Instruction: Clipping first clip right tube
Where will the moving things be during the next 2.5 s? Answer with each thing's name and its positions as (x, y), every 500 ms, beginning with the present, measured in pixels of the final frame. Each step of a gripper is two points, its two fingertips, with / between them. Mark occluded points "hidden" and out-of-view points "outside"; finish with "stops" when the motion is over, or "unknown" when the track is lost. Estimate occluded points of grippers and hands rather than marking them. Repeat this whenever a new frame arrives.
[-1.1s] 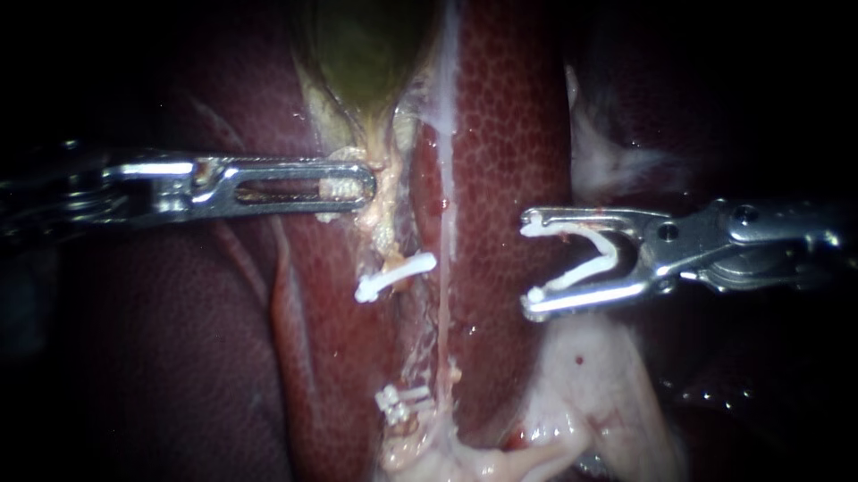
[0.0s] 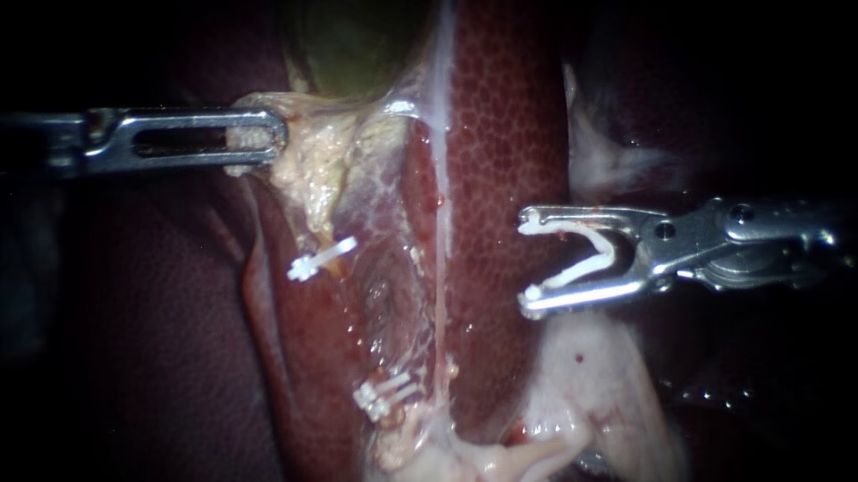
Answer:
white surgical clip: (571, 256) (543, 266) (492, 315) (434, 355) (428, 359) (421, 364)
right gripper: (520, 214)/(523, 308) (497, 229)/(497, 317) (454, 285)/(452, 355) (401, 332)/(399, 392) (393, 347)/(394, 385) (386, 363)/(389, 378)

